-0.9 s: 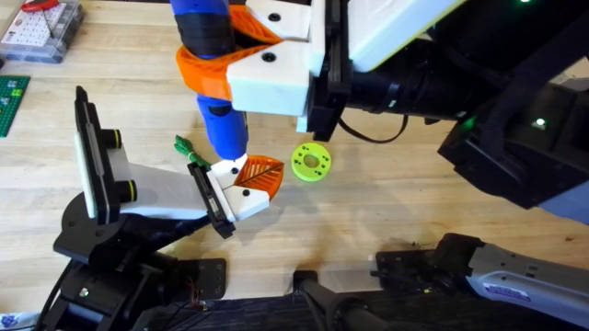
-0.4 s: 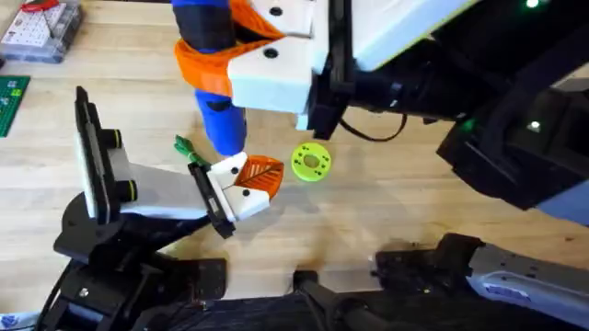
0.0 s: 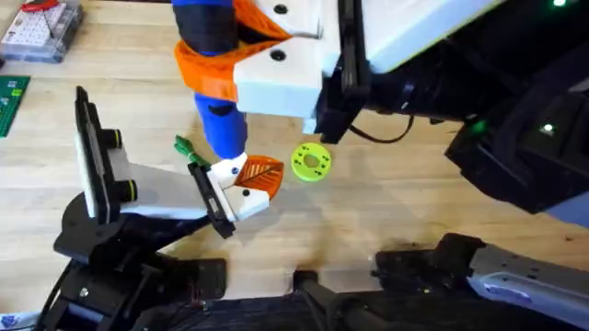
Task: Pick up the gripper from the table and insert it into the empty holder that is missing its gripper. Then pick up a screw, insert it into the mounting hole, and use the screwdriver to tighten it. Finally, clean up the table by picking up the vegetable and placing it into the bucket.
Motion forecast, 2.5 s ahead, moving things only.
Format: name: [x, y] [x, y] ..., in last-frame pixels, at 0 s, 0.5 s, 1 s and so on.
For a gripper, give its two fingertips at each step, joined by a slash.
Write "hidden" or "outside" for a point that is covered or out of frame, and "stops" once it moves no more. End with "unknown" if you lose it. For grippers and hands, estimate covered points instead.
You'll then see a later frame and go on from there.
blue electric screwdriver: [211, 65] [213, 69] [211, 72] [208, 75] stops
right gripper: [177, 52]/[192, 16] [179, 58]/[194, 20] [179, 69]/[190, 31] [177, 74]/[186, 38] [177, 79]/[185, 42] [177, 83]/[185, 46]

